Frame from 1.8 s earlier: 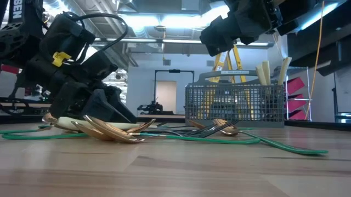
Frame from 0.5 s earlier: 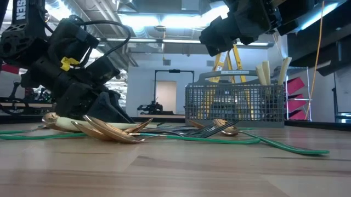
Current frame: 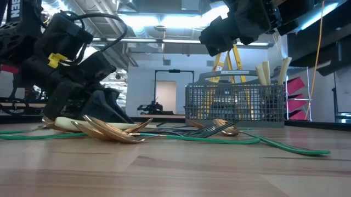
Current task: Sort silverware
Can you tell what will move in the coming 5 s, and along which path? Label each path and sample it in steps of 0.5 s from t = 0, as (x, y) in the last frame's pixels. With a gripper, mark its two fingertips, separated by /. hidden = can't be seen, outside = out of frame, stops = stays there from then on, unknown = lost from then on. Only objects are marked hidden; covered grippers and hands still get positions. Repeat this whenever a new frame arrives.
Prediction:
cream-handled table knife: (158, 129) (158, 129) (158, 129) (158, 129) (158, 129) (159, 128) (160, 126) (163, 118) (161, 124) (159, 130) (159, 130)
robot's left gripper: (127, 134)/(123, 137) (128, 133)/(125, 135) (129, 132)/(125, 135) (129, 132)/(125, 134) (131, 129)/(127, 130) (135, 127)/(132, 128) (149, 86)/(148, 86) (146, 71)/(144, 70) (139, 85)/(137, 86) (138, 100)/(136, 101) (137, 114)/(134, 112)
robot's right gripper: (212, 32)/(201, 40) (167, 84)/(162, 82) (139, 121)/(137, 114) (140, 127)/(139, 120) (144, 128)/(143, 122) (146, 132)/(146, 131) (148, 130)/(148, 129) (165, 110)/(165, 110) (180, 83)/(180, 83) (181, 100)/(181, 100) (180, 100)/(180, 100)

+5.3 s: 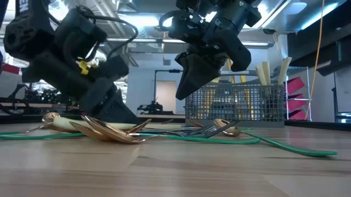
cream-handled table knife: (159, 130) (166, 125) (173, 120) (179, 113) (185, 103) (182, 103) (179, 105) (179, 105) (179, 105) (179, 105) (181, 96)
robot's left gripper: (140, 128)/(142, 129) (143, 131)/(146, 135) (140, 136)/(141, 138) (144, 128)/(144, 129) (157, 90)/(158, 89) (154, 94)/(155, 94) (154, 94)/(155, 94) (154, 94)/(155, 94) (154, 94)/(155, 94) (155, 93)/(155, 93) (158, 86)/(159, 84)
robot's right gripper: (179, 99)/(179, 99) (179, 98)/(179, 98) (179, 98)/(179, 98) (197, 98)/(197, 98) (214, 64)/(214, 64) (195, 70)/(195, 70) (174, 80)/(171, 79) (163, 89)/(162, 87) (156, 96)/(155, 95) (157, 97)/(157, 97) (158, 97)/(158, 97)

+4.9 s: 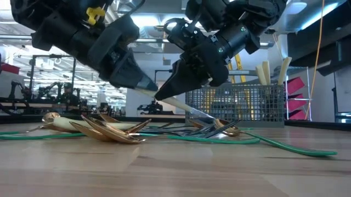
cream-handled table knife: (179, 105) (189, 62) (225, 33) (255, 14) (261, 33) (263, 48) (266, 70) (270, 80) (271, 87) (271, 92) (271, 92)
robot's left gripper: (157, 90)/(157, 89) (159, 21)/(159, 10) (155, 36)/(156, 27) (156, 42)/(157, 34) (155, 45)/(156, 38) (155, 46)/(156, 39) (154, 49)/(155, 42) (154, 49)/(155, 42) (154, 49)/(155, 42) (145, 62)/(139, 52) (102, 91)/(83, 82)
robot's right gripper: (157, 97)/(157, 97) (165, 48)/(165, 48) outside outside (258, 9)/(258, 9) (253, 30)/(254, 30) (264, 53)/(265, 53) (265, 53)/(267, 53) (263, 51)/(267, 52) (248, 24)/(250, 25) (222, 31)/(223, 31)

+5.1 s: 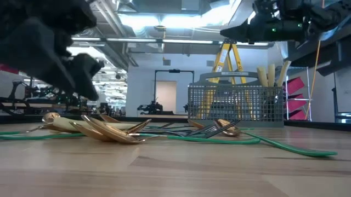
cream-handled table knife: (112, 127) (112, 127) (115, 128) (124, 128) (138, 128) (154, 125) (158, 125) stops
robot's left gripper: (97, 100)/(77, 94) (103, 117)/(92, 118) (107, 127)/(97, 132) (104, 137)/(96, 144) (102, 139)/(100, 141) (123, 126)/(121, 127) (129, 124)/(128, 125) stops
robot's right gripper: (220, 32)/(220, 32) (218, 33)/(217, 34) (220, 28)/(219, 28) (221, 28)/(219, 29) (222, 24)/(220, 26) (216, 17)/(211, 20) (151, 77)/(147, 75) (136, 117)/(134, 110) (136, 121)/(136, 116) (134, 129)/(135, 125) (135, 130)/(136, 129)

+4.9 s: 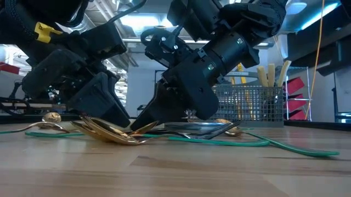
cream-handled table knife: (157, 126) (160, 118) (177, 44) (204, 53) (197, 49) (183, 51) (178, 51) (173, 55) (170, 61) (167, 57) (166, 55)
robot's left gripper: (129, 123)/(128, 124) (147, 69)/(146, 67) (134, 14)/(134, 12) (123, 28)/(124, 28) (120, 42)/(120, 42) (125, 60)/(125, 60) (136, 61)/(137, 61) (144, 53)/(144, 53) (150, 46)/(150, 47) stops
robot's right gripper: (135, 130)/(135, 129) (135, 118)/(136, 117) (153, 42)/(153, 43) (180, 57)/(180, 57) (174, 52)/(174, 52) (159, 45)/(160, 45) (155, 38)/(155, 39) (153, 43)/(154, 44) (151, 49)/(151, 50) (149, 43)/(149, 44) (148, 43)/(148, 44)

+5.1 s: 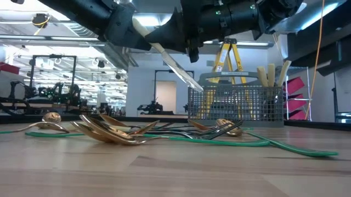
cream-handled table knife: (166, 55) (159, 66) (156, 70) (159, 66) (173, 47) (211, 26) (254, 22) (263, 37) (263, 53) (263, 60) (264, 65)
robot's left gripper: (151, 45)/(151, 45) (146, 54)/(146, 54) (145, 55)/(145, 55) (145, 55)/(145, 55) (146, 52)/(146, 52) (147, 51)/(147, 51) (147, 52)/(147, 52) stops
robot's right gripper: (147, 43)/(148, 44) (138, 58)/(139, 59) (138, 59)/(139, 60) (138, 59)/(139, 60) (143, 50)/(143, 51) (198, 18)/(198, 18) (257, 11)/(257, 11) (260, 31)/(261, 31) (258, 39)/(261, 39) (258, 40)/(261, 40) (258, 43)/(261, 43)

